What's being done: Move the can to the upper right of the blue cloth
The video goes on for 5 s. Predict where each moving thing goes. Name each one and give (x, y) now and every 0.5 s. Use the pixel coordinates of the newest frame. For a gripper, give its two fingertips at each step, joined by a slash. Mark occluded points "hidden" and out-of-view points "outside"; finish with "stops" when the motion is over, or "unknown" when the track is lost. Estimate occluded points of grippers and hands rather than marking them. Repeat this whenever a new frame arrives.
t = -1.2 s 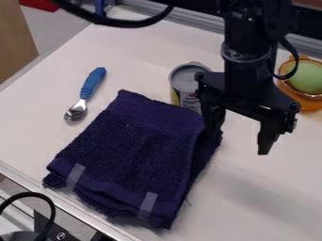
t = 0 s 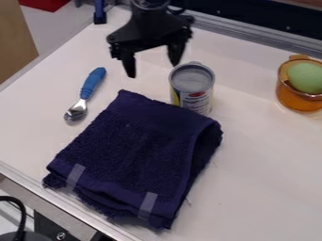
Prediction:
tin can with yellow and white label: (192, 91) (192, 91) (192, 91) (193, 91) (201, 93) (213, 97) (240, 109) (260, 114) (274, 115) (271, 120) (271, 120)
black robot gripper: (131, 76)/(175, 64) (136, 77)/(171, 63) (140, 78)/(167, 62) (147, 81)/(167, 62) (165, 88)/(184, 69) (184, 96)/(203, 76) (211, 106)/(231, 85) (229, 111)/(249, 90) (241, 112)/(262, 91) (216, 104)/(243, 84) (168, 79)/(199, 60)

